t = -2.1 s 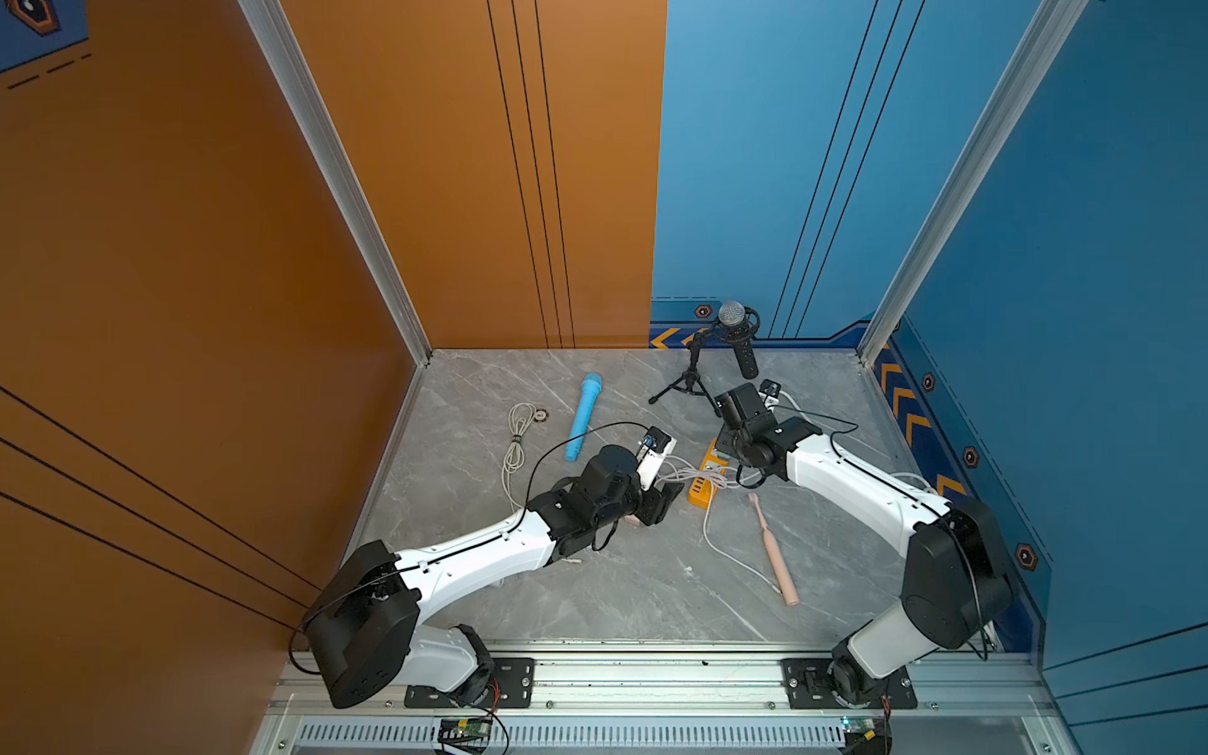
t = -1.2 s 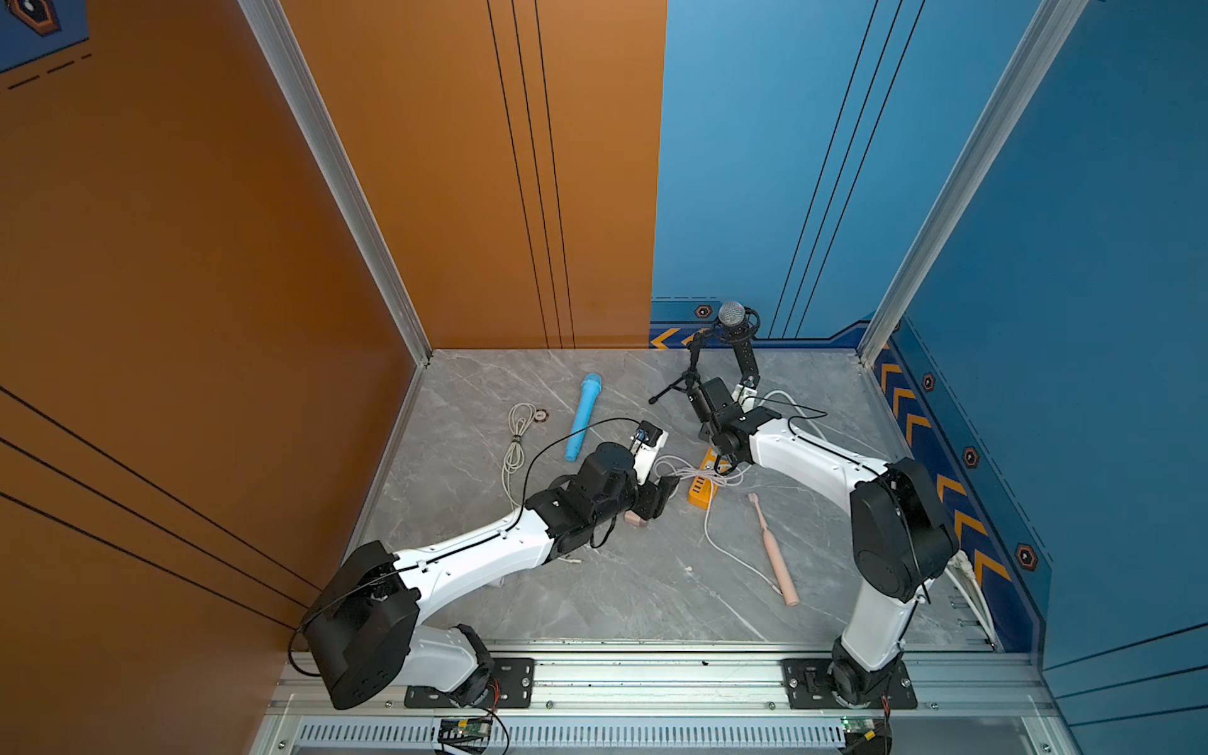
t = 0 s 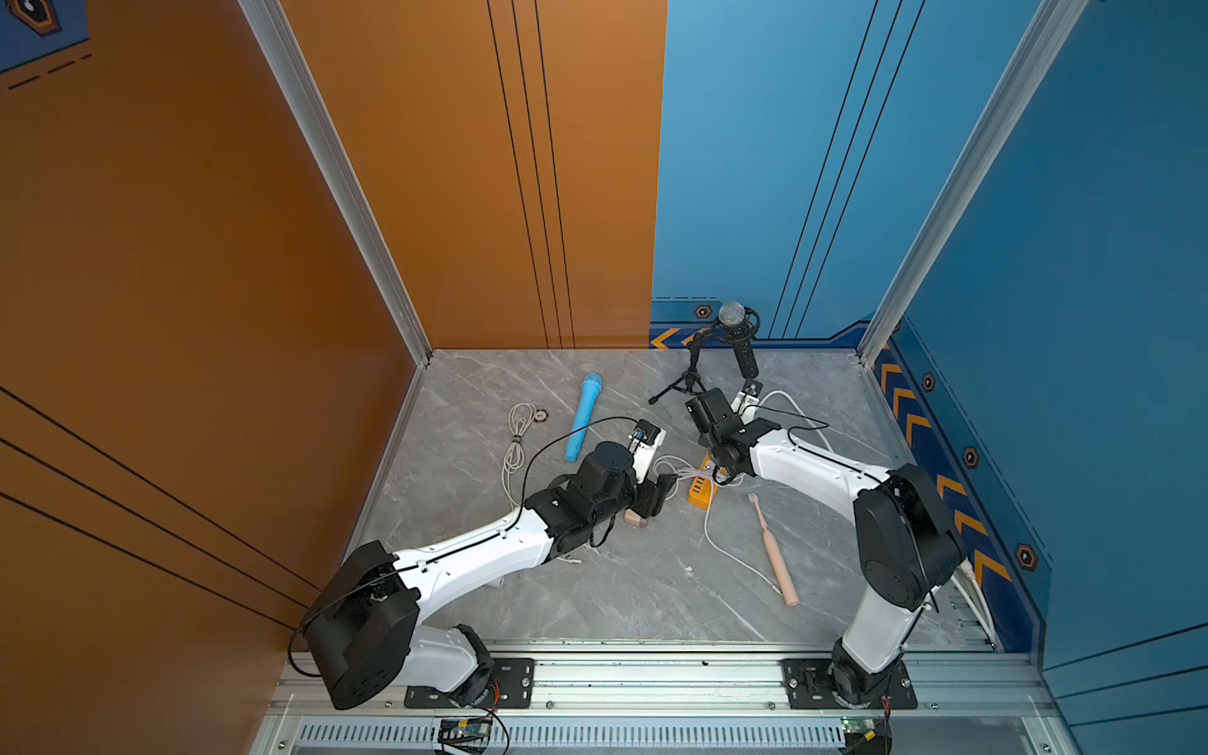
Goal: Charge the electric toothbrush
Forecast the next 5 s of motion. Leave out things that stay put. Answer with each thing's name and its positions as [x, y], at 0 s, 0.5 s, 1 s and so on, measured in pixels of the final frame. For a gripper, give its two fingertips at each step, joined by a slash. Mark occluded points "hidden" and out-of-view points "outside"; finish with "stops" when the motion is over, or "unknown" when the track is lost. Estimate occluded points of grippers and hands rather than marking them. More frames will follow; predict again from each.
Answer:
pink electric toothbrush: [776, 555] [776, 555] [776, 555] [776, 555] [776, 555] [776, 555] [776, 555] [776, 555] [776, 555] [783, 554] [806, 552]
robot's left gripper: [648, 460]/[675, 478] [647, 460]/[675, 477] [645, 461]/[673, 478] [644, 460]/[671, 477] [643, 455]/[671, 472] [636, 453]/[666, 471] [702, 517]/[715, 554] [767, 566]/[769, 599] [765, 566]/[766, 587] [761, 569]/[761, 575] [760, 565]/[760, 566]
robot's right gripper: [731, 430]/[733, 431] [734, 430]/[736, 431] [731, 435]/[733, 436] [730, 437]/[732, 438] [709, 426]/[724, 433] [682, 449]/[711, 458] [779, 496]/[811, 513] [823, 541]/[850, 568] [821, 537]/[847, 564] stops

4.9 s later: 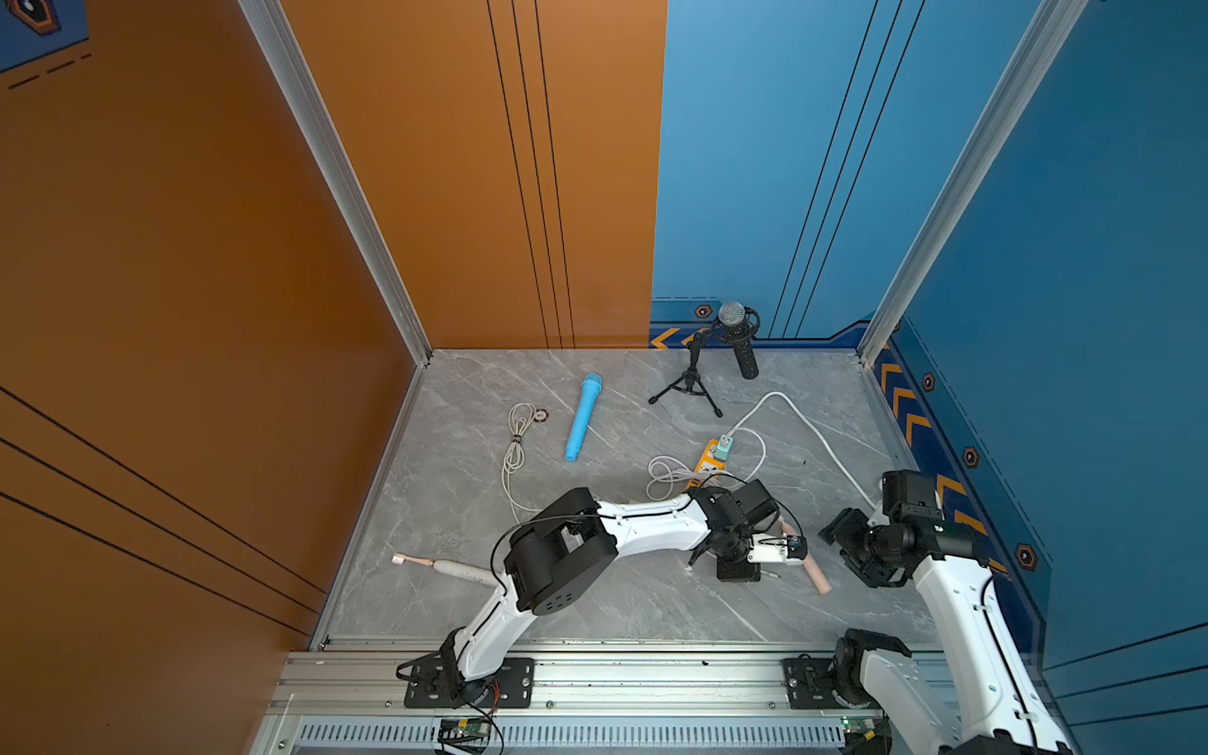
pink electric toothbrush: [802, 553] [815, 547] [830, 540] stops
robot's left gripper: [755, 571]/[756, 572] [755, 539]/[756, 540] [741, 503]/[742, 504] [754, 507]/[754, 508] [752, 504]/[755, 508] [729, 472]/[742, 487] [742, 482]/[751, 491] [749, 480]/[750, 481] [725, 484]/[727, 485] [713, 489]/[715, 491] [707, 485]/[709, 486]
robot's right gripper: [821, 534]/[846, 561] [797, 518]/[823, 542] [778, 491]/[793, 517] [766, 488]/[771, 498] [768, 487]/[769, 489] [757, 458]/[758, 459] [743, 459]/[744, 460] [745, 458]/[747, 458] [808, 474]/[834, 490] [809, 514]/[847, 526] [808, 526]/[844, 537]

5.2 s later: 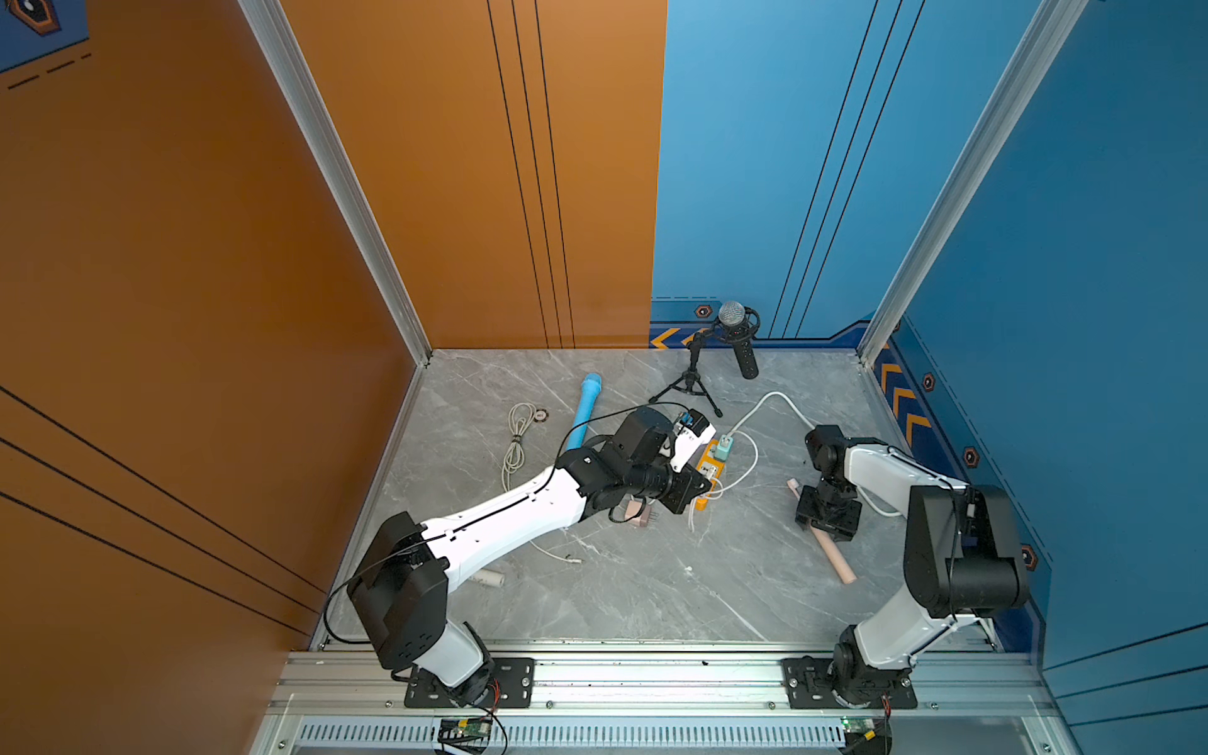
pink electric toothbrush: [827, 540] [811, 538] [811, 521] [813, 498] [811, 470] [809, 442] [808, 430] stops
robot's left gripper: [707, 485]/[709, 486] [707, 486]/[709, 487] [707, 488]/[709, 490] [729, 496]/[730, 497] [767, 514]/[769, 515] [762, 487]/[764, 488] stops
robot's right gripper: [805, 530]/[833, 540] [795, 543]/[812, 550] [797, 553]/[808, 558] [801, 485]/[808, 494] [807, 428]/[808, 436] [798, 430]/[798, 437] [795, 435]/[796, 442] [797, 429]/[799, 437] [793, 431]/[794, 438] stops

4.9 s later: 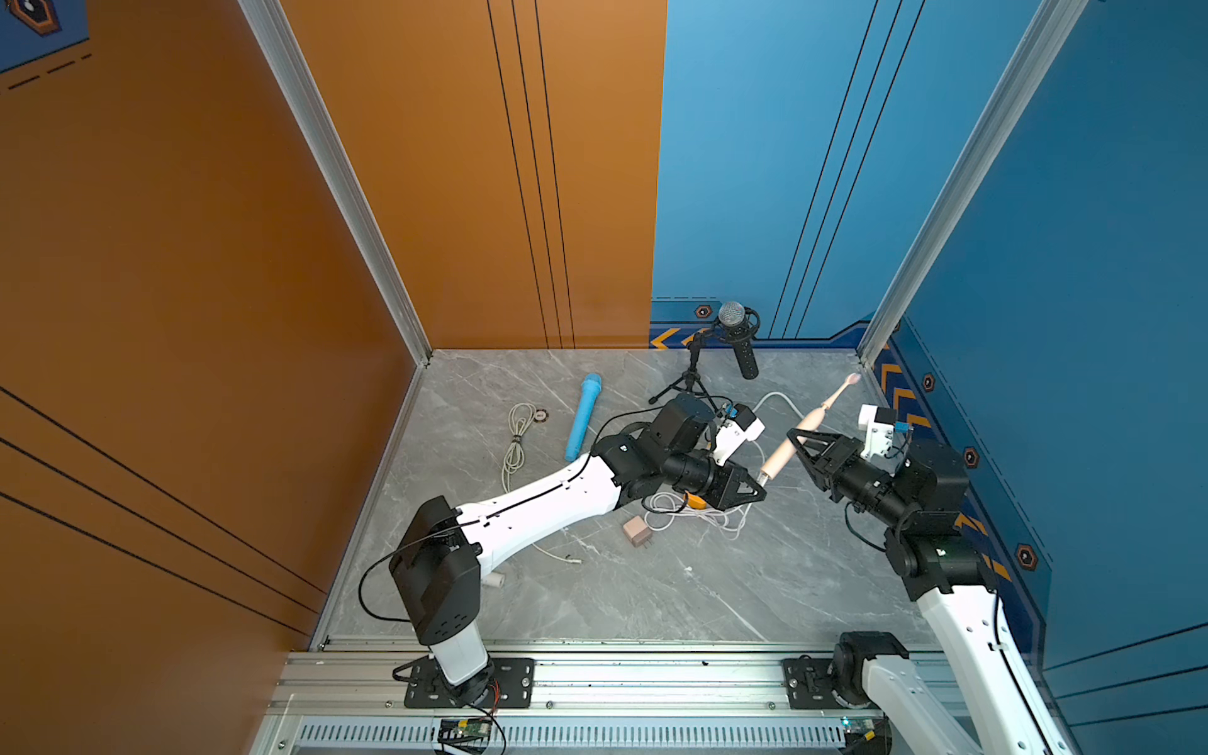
pink electric toothbrush: [802, 434] [797, 434] [804, 434] [816, 434] [820, 436] [838, 449] [840, 475] [831, 508] [822, 541] stops
white charging cable: [712, 506] [710, 508] [712, 508] [712, 508] [713, 512] [724, 532] [726, 540] stops
robot's left gripper: [762, 494]/[764, 495] [757, 499]/[759, 500] [772, 503]/[773, 505] [775, 495]/[777, 496] [776, 495]/[778, 496] [812, 495]/[816, 497] [738, 482]/[757, 496] [678, 464]/[700, 474] [632, 475]/[667, 483] [616, 531]/[656, 533] [628, 530]/[662, 531]
robot's right gripper: [789, 433]/[791, 440] [782, 439]/[785, 444] [788, 438]/[790, 444] [800, 436]/[802, 442] [801, 438]/[803, 443] [831, 432]/[835, 439] [824, 514]/[832, 524] [805, 544]/[815, 552] [803, 534]/[832, 552] [759, 491]/[800, 506] [756, 488]/[797, 502]

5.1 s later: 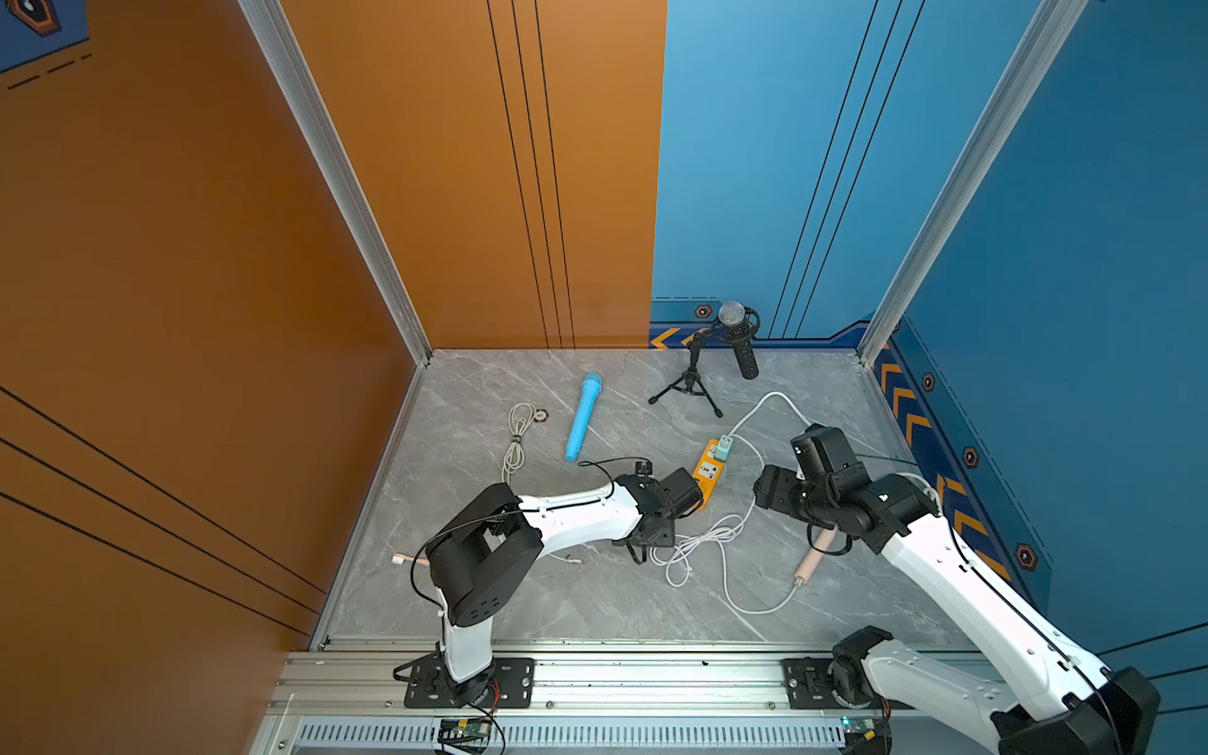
robot's left gripper: [627, 531]/[660, 532] [623, 525]/[652, 525] [626, 529]/[646, 529] [642, 487]/[662, 495] [695, 504]/[704, 524] [694, 497]/[703, 518] [694, 486]/[704, 507] [656, 467]/[682, 495] [596, 476]/[641, 491] stops
robot's right gripper: [755, 487]/[797, 501] [754, 483]/[795, 497] [754, 484]/[793, 496] [734, 484]/[768, 498] [699, 487]/[728, 499] [687, 492]/[706, 500] [686, 494]/[698, 500] [709, 467]/[722, 473] stops

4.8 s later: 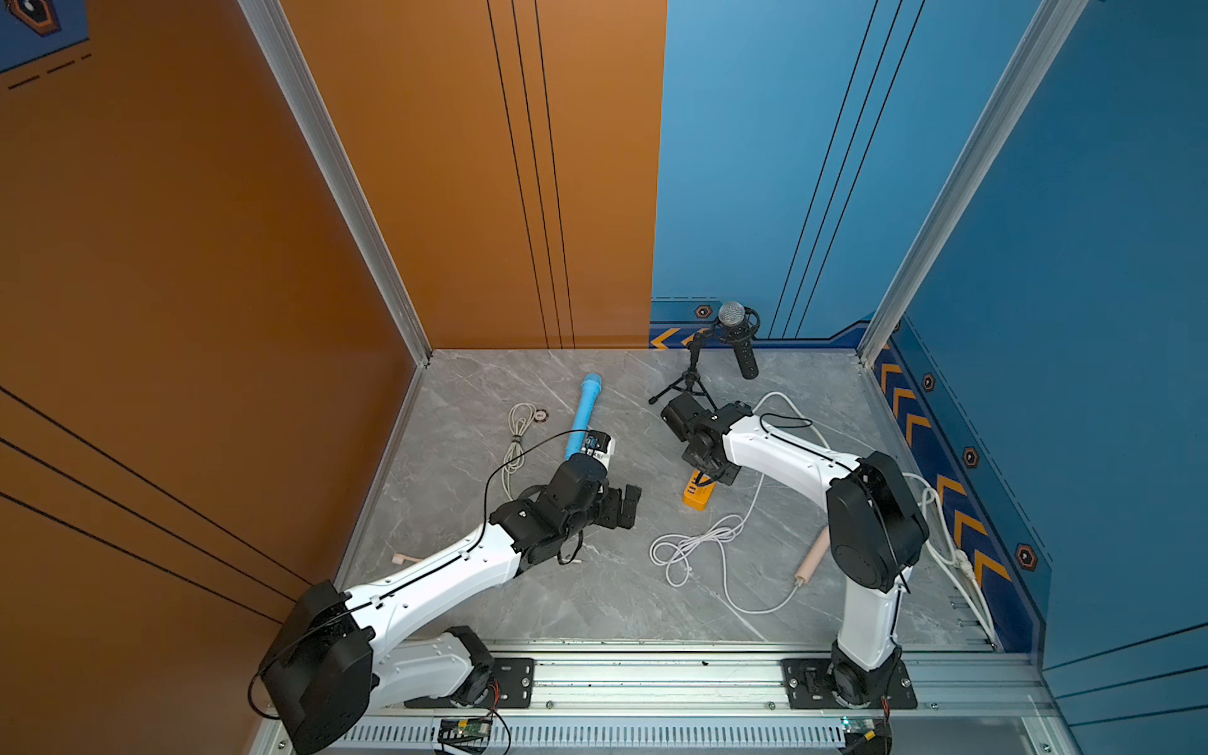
beige bundled cable: [519, 462] [519, 462] [519, 462] [519, 462] [519, 462] [519, 462] [519, 462] [519, 462] [518, 460] [529, 458] [556, 455]
robot's left gripper: [593, 480]/[639, 492] [590, 479]/[636, 490] [588, 478]/[633, 488] [582, 478]/[628, 487] [558, 484]/[605, 485] [491, 493]/[538, 473] [475, 512]/[517, 484] [474, 512]/[515, 483] [474, 512]/[515, 483] [478, 508]/[518, 481] [523, 472]/[569, 465]
robot's right gripper: [712, 460]/[723, 467] [711, 460]/[722, 466] [709, 466]/[721, 471] [714, 481]/[726, 485] [701, 477]/[734, 485] [598, 487]/[625, 472] [571, 507]/[588, 488] [567, 515]/[579, 496] [576, 503]/[578, 501] [587, 501]/[588, 500] [622, 452]/[623, 452]

